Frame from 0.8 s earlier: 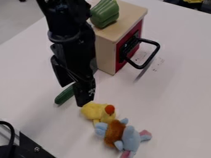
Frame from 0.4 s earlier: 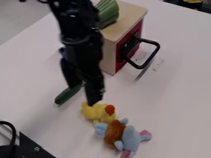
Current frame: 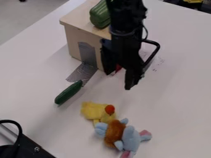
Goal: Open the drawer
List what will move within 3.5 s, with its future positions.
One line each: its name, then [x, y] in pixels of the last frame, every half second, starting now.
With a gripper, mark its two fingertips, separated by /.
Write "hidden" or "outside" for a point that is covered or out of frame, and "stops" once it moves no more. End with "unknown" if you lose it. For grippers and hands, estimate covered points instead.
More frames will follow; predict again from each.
red drawer with black handle: [131, 47] [131, 47] [131, 47] [131, 47] [131, 47] [131, 47] [131, 47] [136, 48]
black robot gripper: [107, 74]/[128, 89] [131, 61]/[151, 75] [146, 63]/[164, 78] [144, 56]/[162, 73] [142, 50]/[159, 69] [140, 54]/[158, 72] [136, 72]/[151, 84] [147, 74]/[154, 79]

